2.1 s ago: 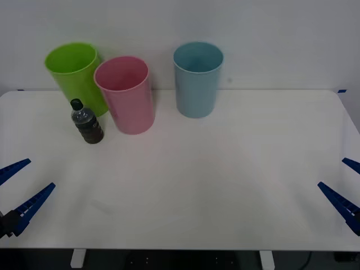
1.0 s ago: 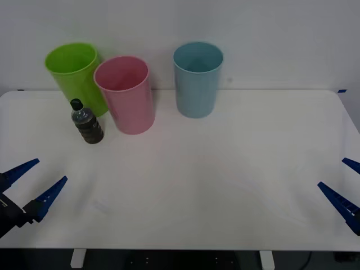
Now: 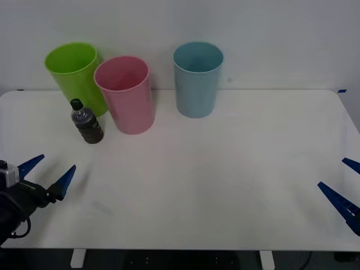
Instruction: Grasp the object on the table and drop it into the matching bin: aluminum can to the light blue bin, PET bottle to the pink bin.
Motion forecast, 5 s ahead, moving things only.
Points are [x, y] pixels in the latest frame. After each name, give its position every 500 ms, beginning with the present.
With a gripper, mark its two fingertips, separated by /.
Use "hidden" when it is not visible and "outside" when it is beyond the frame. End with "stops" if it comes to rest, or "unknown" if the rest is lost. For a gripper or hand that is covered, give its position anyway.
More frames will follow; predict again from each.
PET bottle with dark drink: [87, 122] [87, 122] [87, 122] [87, 122] [87, 122] [87, 122] [87, 122] [83, 122] [75, 123] [67, 124] [59, 106]
robot's left gripper: [72, 166]/[42, 157] [77, 155]/[46, 150] [84, 146]/[54, 143] [91, 137]/[62, 135] [98, 129]/[69, 127] [102, 122]/[73, 120] [102, 123]/[75, 120] [92, 122]/[85, 121] [87, 123]/[82, 122] [76, 124]/[71, 124] [62, 114]/[57, 113]

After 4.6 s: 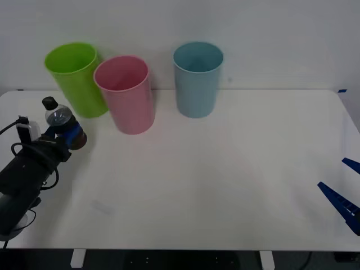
PET bottle with dark drink: [65, 124] [58, 101] [50, 77] [48, 56] [67, 40] [98, 35] [106, 33] [116, 49] [133, 95] [133, 97] [134, 99]
robot's left gripper: [72, 123]/[67, 123] [60, 109]/[55, 108] [60, 80]/[54, 80] [56, 55]/[50, 54] [75, 41]/[70, 41] [106, 36]/[100, 35] [117, 33]/[112, 32] [120, 35]/[101, 31] [121, 41]/[90, 35] [99, 53]/[69, 48] [70, 75]/[39, 69]

